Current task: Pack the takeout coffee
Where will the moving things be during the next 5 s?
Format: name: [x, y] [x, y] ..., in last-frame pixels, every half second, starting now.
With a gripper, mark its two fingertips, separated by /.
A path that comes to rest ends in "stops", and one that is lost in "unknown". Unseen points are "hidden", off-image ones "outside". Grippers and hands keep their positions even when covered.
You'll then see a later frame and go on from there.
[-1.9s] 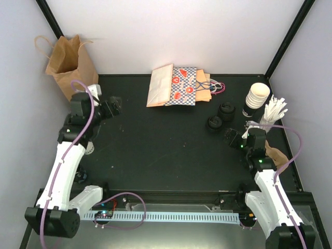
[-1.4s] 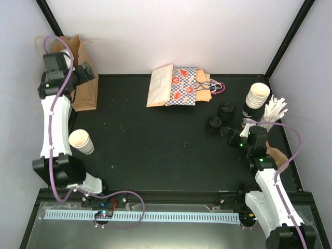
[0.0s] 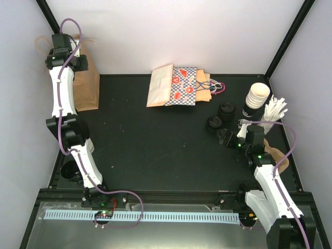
brown paper bag with handles: [77, 74] [97, 61] [125, 79] [153, 106] [162, 119] [152, 115] [143, 112] [139, 112] stops
robot's left gripper: [80, 64]/[80, 64] [91, 52]/[91, 52] [113, 77]/[114, 77] [131, 104]/[131, 105] [150, 125]/[150, 125] [144, 110]/[145, 113] [135, 102]/[153, 121] [156, 131]/[167, 152] [158, 141]/[169, 159] [155, 144]/[169, 157] [153, 142]/[168, 156]
robot's right gripper: [216, 131]/[231, 136] [216, 131]/[231, 136] [215, 130]/[229, 134] [214, 131]/[228, 135] [207, 137]/[221, 141] [199, 136]/[213, 139] [208, 129]/[224, 134] [231, 125]/[250, 135] [245, 132]/[258, 140] [246, 134]/[256, 141] [245, 136]/[253, 141]

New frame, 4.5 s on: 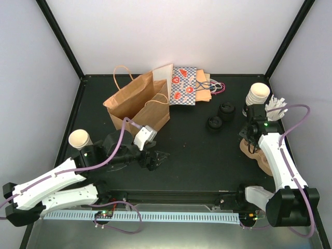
robot's right gripper: [246, 134]/[257, 141] [245, 136]/[253, 141] [244, 137]/[250, 140] [247, 136]/[250, 138] [246, 136]/[250, 138] [246, 135]/[249, 137] [241, 130]/[244, 132] [242, 134]/[248, 137] stops

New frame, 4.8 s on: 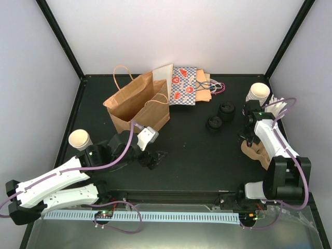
single pulp cup carrier: [265, 157] [264, 157] [257, 154] [252, 152] [252, 152] [252, 152] [253, 151] [253, 149] [257, 136] [230, 128] [197, 143]
stack of pulp cup carriers: [265, 158] [264, 158] [257, 155] [252, 153] stops
robot's left gripper: [151, 141]/[167, 155] [151, 141]/[166, 155] [151, 141]/[167, 155] [153, 142]/[168, 156] [154, 142]/[168, 156] [154, 142]/[168, 156] [154, 142]/[169, 156] [154, 142]/[168, 156] [153, 142]/[168, 156] [149, 140]/[165, 152] [134, 133]/[153, 142]
robot's right gripper: [247, 138]/[248, 138] [248, 137]/[249, 137] [243, 137]/[245, 138] [231, 139]/[233, 140] [232, 137]/[237, 139] [231, 138]/[237, 140] [234, 138]/[234, 138] [239, 134]/[239, 134] [252, 125]/[252, 125] [240, 115]/[240, 115] [190, 135]/[190, 135]

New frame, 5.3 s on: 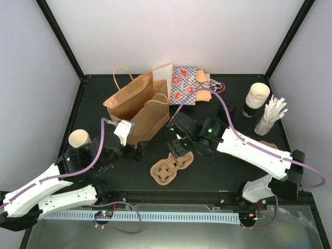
single pulp cup carrier: [172, 167] [171, 167] [171, 167] [171, 167] [171, 167] [171, 166] [173, 165] [173, 164] [173, 164] [173, 161] [178, 151]
robot's left gripper: [129, 133]/[149, 142] [129, 134]/[149, 143] [131, 135]/[150, 145] [131, 138]/[150, 146] [127, 140]/[147, 146] [126, 140]/[146, 146] [125, 139]/[145, 146] [124, 140]/[145, 146] [124, 140]/[144, 146] [124, 140]/[144, 146] [123, 137]/[143, 143]
robot's right gripper: [170, 150]/[185, 141] [170, 151]/[185, 142] [169, 156]/[185, 144] [168, 159]/[184, 148] [166, 166]/[179, 155] [168, 169]/[178, 160] [169, 168]/[177, 161] [167, 165]/[177, 156] [169, 167]/[177, 160] [170, 165]/[176, 160] [175, 153]/[182, 148]

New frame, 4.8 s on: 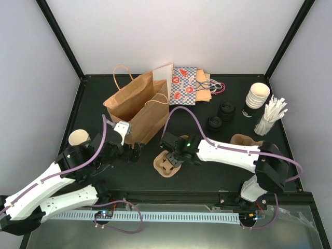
brown paper bag with handles: [139, 112] [139, 112] [139, 112] [139, 112] [139, 112] [145, 116] [155, 131] [156, 133] stops
single pulp cup carrier: [174, 156] [186, 140] [188, 137] [193, 131] [204, 124] [207, 116] [209, 111] [211, 111] [210, 114] [207, 114] [198, 106]
robot's left gripper: [124, 139]/[144, 145] [115, 129]/[137, 134] [92, 116]/[117, 117] [123, 100]/[141, 107] [143, 99]/[153, 107] [155, 109]/[156, 110] [157, 121]/[161, 127] [130, 105]/[148, 120] [107, 101]/[128, 107] [126, 102]/[142, 111] [134, 106]/[144, 112]
robot's right gripper: [172, 158]/[178, 152] [183, 141]/[190, 137] [185, 137]/[192, 133] [189, 133]/[196, 130] [203, 123]/[210, 121] [206, 113]/[214, 111] [207, 109]/[215, 107] [210, 110]/[218, 109] [209, 113]/[216, 111] [206, 114]/[214, 112] [193, 104]/[200, 101]

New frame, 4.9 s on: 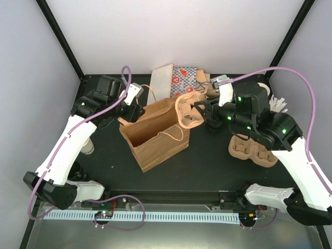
brown paper bag with handles: [156, 133] [156, 132] [152, 127] [157, 130] [162, 132] [166, 137] [169, 141] [168, 141] [169, 141] [170, 141] [174, 143]
single pulp cup carrier: [199, 106] [193, 104] [178, 107] [176, 119] [174, 132] [171, 140] [168, 146] [167, 146] [168, 146] [169, 146] [173, 148]
robot's left gripper: [133, 106]/[144, 112] [143, 113]/[143, 113] [145, 112]/[145, 112] [146, 115]/[146, 115] [152, 119]/[152, 119] [158, 122]/[158, 122] [158, 122]/[159, 122] [158, 122]/[159, 123] [159, 125]/[160, 125] [161, 126]/[162, 127] [166, 128]/[166, 129]
robot's right gripper: [195, 104]/[202, 101] [188, 103]/[195, 100] [174, 105]/[178, 102] [165, 124]/[168, 121] [169, 132]/[174, 128] [169, 139]/[174, 135] [167, 145]/[172, 141] [166, 146]/[171, 142] [166, 146]/[171, 142] [167, 146]/[172, 142] [173, 149]/[177, 145]

